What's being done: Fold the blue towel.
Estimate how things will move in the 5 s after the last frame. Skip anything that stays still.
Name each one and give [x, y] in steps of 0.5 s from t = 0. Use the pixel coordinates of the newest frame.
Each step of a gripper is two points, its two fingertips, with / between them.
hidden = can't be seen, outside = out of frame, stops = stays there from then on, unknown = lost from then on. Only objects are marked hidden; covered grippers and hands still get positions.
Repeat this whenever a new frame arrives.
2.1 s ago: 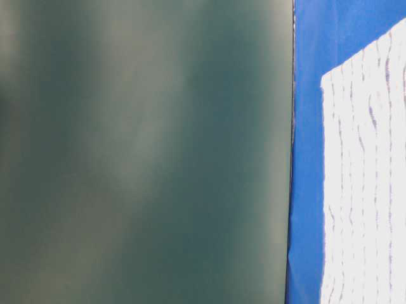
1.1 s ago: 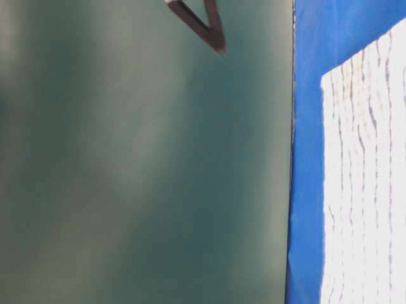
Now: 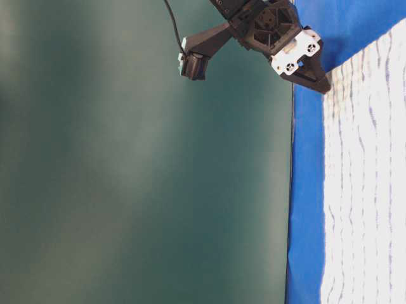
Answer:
white towel with blue stripes: [367, 172] [367, 173] [365, 173] [364, 174] [364, 178] [378, 161] [385, 155] [387, 158] stops
right gripper: [330, 89]/[325, 93] [328, 86]/[325, 89] [318, 85]/[315, 88] [315, 82]/[312, 85] [320, 75]/[316, 79] [334, 47]/[329, 52] [359, 24]/[352, 30] [376, 21]/[364, 30] [353, 35]/[337, 43] [341, 48]/[331, 53] [358, 53]/[352, 58]

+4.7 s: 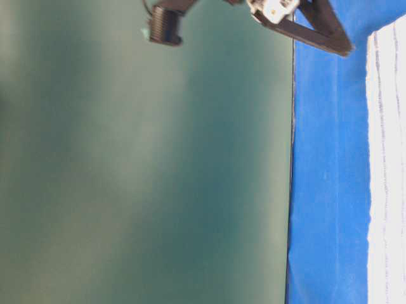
white towel with blue stripes: [388, 161] [387, 160] [386, 160] [362, 161] [332, 164] [322, 171] [323, 181] [319, 171] [324, 147] [329, 123] [335, 108]
right gripper: [353, 50]/[346, 56] [362, 56]/[357, 61] [372, 62]/[368, 66] [329, 59]/[325, 63] [274, 54]/[269, 58] [242, 68]/[238, 72] [226, 94]/[222, 98] [211, 116]/[208, 119] [223, 126]/[219, 129] [234, 136]/[230, 140] [241, 142]/[238, 146]
left gripper: outside outside outside outside outside outside outside [278, 221]/[270, 216] [312, 178]/[303, 174] [346, 136]/[336, 131] [371, 116]/[359, 112]

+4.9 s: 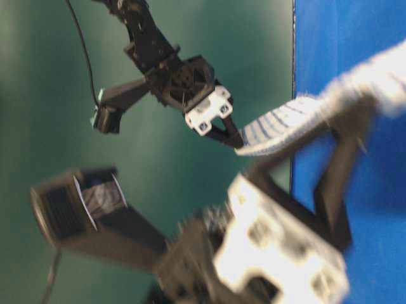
white towel with blue stripes: [333, 105] [342, 122] [351, 140] [360, 158] [360, 158] [360, 158] [360, 158] [360, 158] [357, 159] [353, 159] [350, 159]
right gripper: [242, 144]/[239, 148] [235, 135]/[231, 138] [227, 125]/[224, 129] [220, 116]/[216, 119] [230, 63]/[222, 69] [238, 65]/[230, 70] [276, 92]/[270, 96] [315, 118]/[310, 122] [313, 123]/[309, 126] [303, 123]/[299, 126] [298, 120]/[294, 124]
left gripper: [373, 103]/[362, 98] [362, 167]/[351, 163] [351, 232]/[341, 228] [339, 296]/[331, 293] [248, 288]/[239, 281] [251, 270]/[243, 264] [283, 233]/[277, 228] [315, 197]/[310, 193] [316, 191]/[311, 187] [309, 193]/[305, 189] [304, 196]/[301, 192]

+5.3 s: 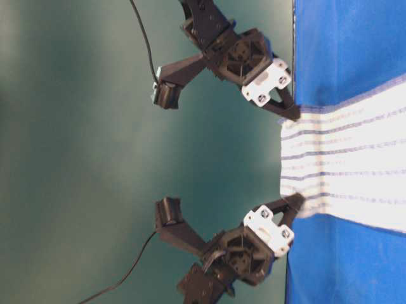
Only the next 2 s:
white towel with blue stripes: [348, 158] [366, 156] [379, 153] [381, 150] [381, 149]
right gripper: [299, 117]/[296, 120] [338, 100]/[334, 104] [384, 83]/[379, 88] [403, 79]/[390, 84] [403, 84]/[377, 89]
left gripper: [303, 198]/[299, 194] [367, 210]/[361, 206] [401, 221]/[396, 216] [405, 225]/[402, 218] [405, 227]/[402, 214]

